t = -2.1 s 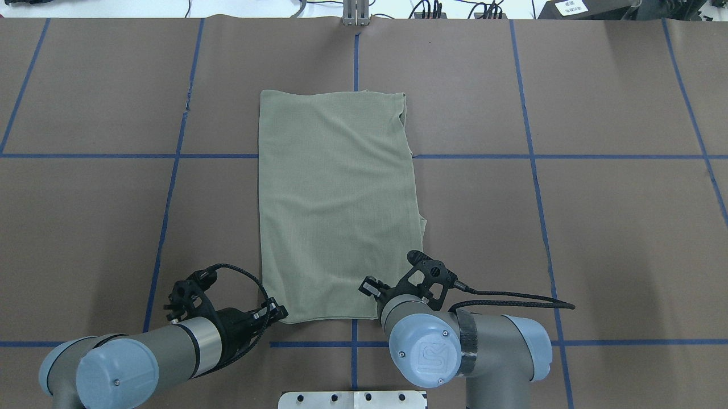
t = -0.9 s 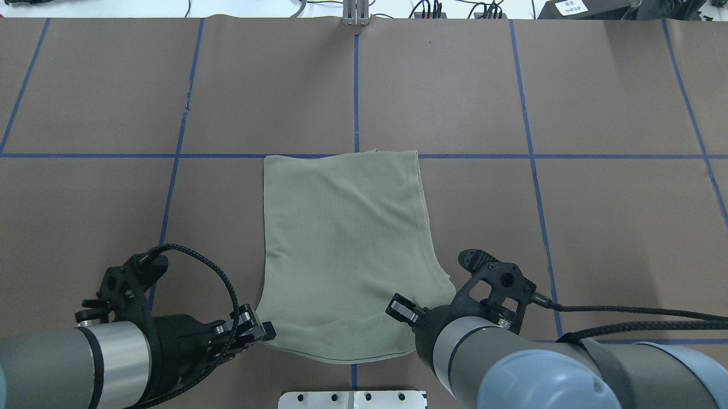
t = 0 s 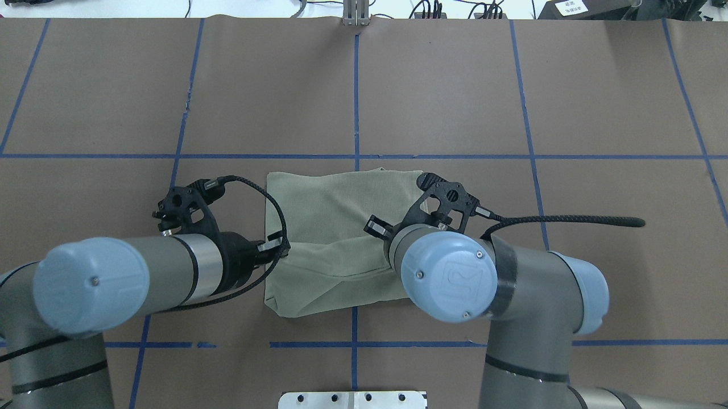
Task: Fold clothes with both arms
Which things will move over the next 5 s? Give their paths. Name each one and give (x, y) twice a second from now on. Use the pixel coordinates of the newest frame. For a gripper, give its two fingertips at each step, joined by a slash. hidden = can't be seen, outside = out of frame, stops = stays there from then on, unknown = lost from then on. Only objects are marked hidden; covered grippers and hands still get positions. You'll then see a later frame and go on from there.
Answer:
olive green shirt: (347, 241) (346, 235) (345, 230) (345, 225) stops
robot's left gripper: (282, 251)/(283, 250) (273, 199)/(275, 199) (274, 176)/(276, 175) (271, 169)/(273, 168) (246, 160)/(284, 156) stops
robot's right gripper: (394, 236)/(397, 237) (386, 197)/(389, 198) (378, 180)/(380, 182) (381, 172)/(384, 174) (356, 161)/(392, 176) (345, 205)/(386, 215) (363, 194)/(403, 197) (406, 132)/(444, 133) (384, 113)/(423, 117) (359, 139)/(394, 148) (363, 152)/(381, 157)

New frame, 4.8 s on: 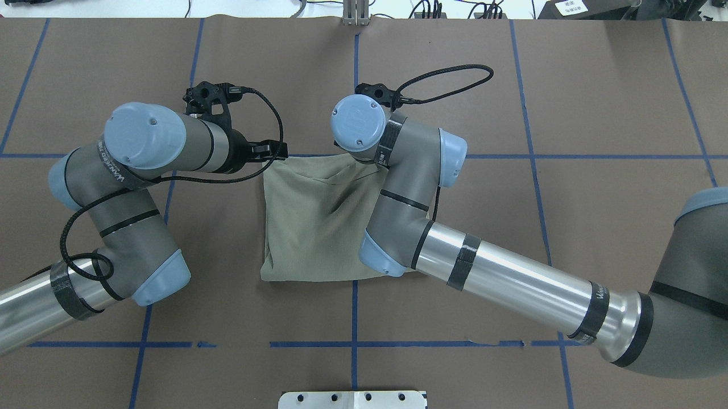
olive green shirt: (345, 219) (345, 218) (349, 212) (351, 207) (351, 207) (351, 207) (351, 207) (347, 204) (339, 200) stops
robot's left gripper: (242, 159)/(282, 155) (242, 159)/(282, 155) (241, 160)/(281, 156) (241, 162)/(282, 158) (253, 167)/(287, 157) (270, 166)/(284, 160) (279, 165)/(279, 165) (270, 153)/(271, 152) (261, 147)/(265, 146) (196, 122)/(232, 126) (48, 100)/(90, 119)
robot's right gripper: (360, 150)/(384, 156) (375, 154)/(376, 154) (391, 139)/(392, 139) (391, 134)/(403, 136) (375, 123)/(414, 128) (375, 123)/(415, 128) (376, 123)/(416, 128) (377, 124)/(417, 129) (381, 126)/(421, 130) (414, 114)/(456, 113) (575, 98)/(619, 83)

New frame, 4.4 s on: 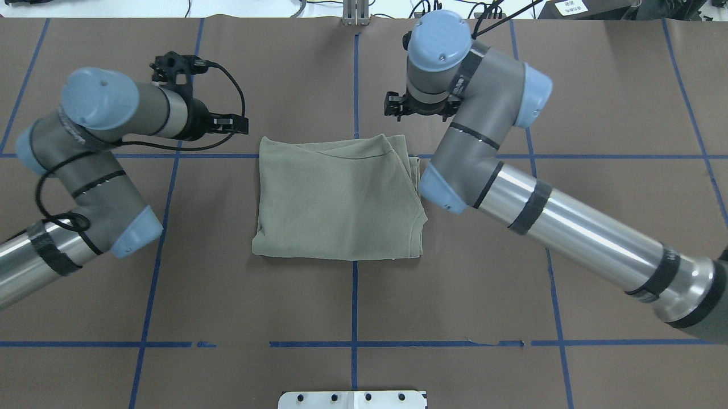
robot's left gripper: (218, 128)/(246, 129) (84, 103)/(125, 120) outside outside outside stops
robot's right gripper: (401, 117)/(442, 117) (537, 99)/(581, 87) (727, 130)/outside outside outside stops

